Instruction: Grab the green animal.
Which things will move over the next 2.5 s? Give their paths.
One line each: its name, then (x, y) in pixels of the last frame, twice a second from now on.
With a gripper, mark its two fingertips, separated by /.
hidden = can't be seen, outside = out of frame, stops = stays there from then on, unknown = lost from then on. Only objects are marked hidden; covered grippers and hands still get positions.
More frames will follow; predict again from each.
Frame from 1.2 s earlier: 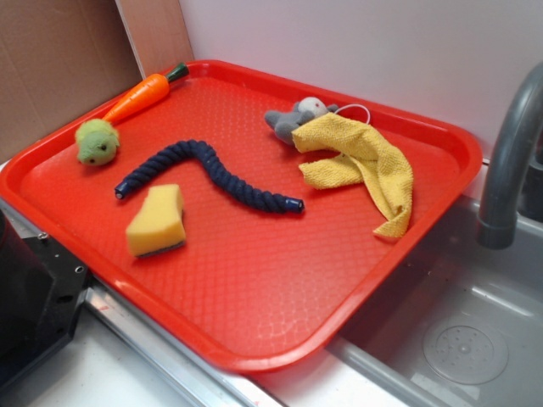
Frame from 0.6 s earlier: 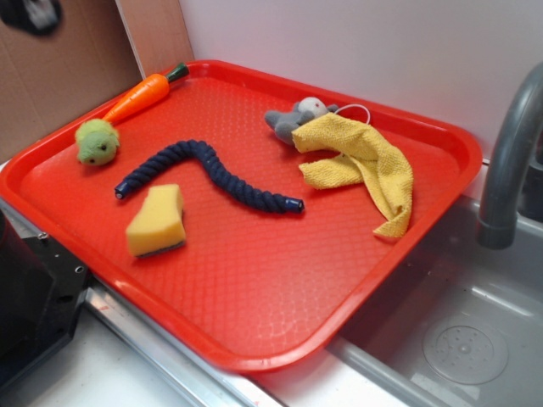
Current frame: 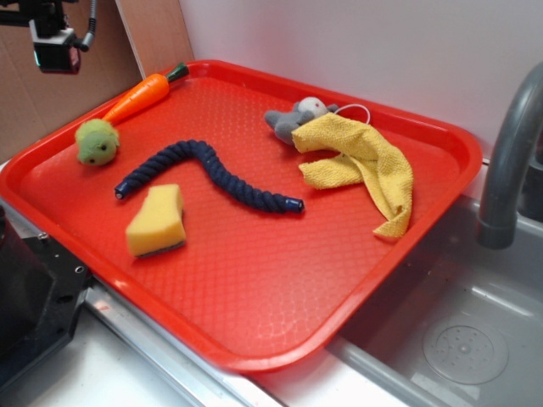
green plush animal: (97, 142) (97, 142) (97, 142) (96, 126) (94, 98) (92, 76)
robot's right gripper: outside/(63, 73) outside/(63, 73) (36, 105)/(102, 103) (65, 148)/(121, 141) (96, 151)/(133, 148) (101, 70)/(139, 78)

